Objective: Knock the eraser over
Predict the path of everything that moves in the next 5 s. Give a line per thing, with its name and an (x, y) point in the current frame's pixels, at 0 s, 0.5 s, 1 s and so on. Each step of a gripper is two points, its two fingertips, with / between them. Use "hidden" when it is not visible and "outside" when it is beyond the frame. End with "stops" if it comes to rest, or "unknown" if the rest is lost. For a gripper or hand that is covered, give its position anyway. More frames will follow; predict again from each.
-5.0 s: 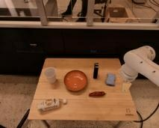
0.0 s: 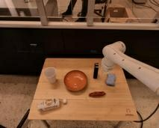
robot's right gripper: (103, 75)/(103, 75) (101, 76)/(100, 75) (99, 77)/(98, 76) (97, 77)/(97, 76) (95, 77)/(95, 76) stops

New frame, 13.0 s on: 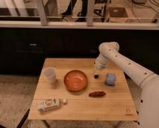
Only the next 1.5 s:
black eraser: (96, 70) (96, 70) (96, 70) (93, 68)
robot's right gripper: (95, 76)/(94, 75) (95, 76)/(94, 75) (94, 75)/(94, 74) (92, 72)/(92, 71)

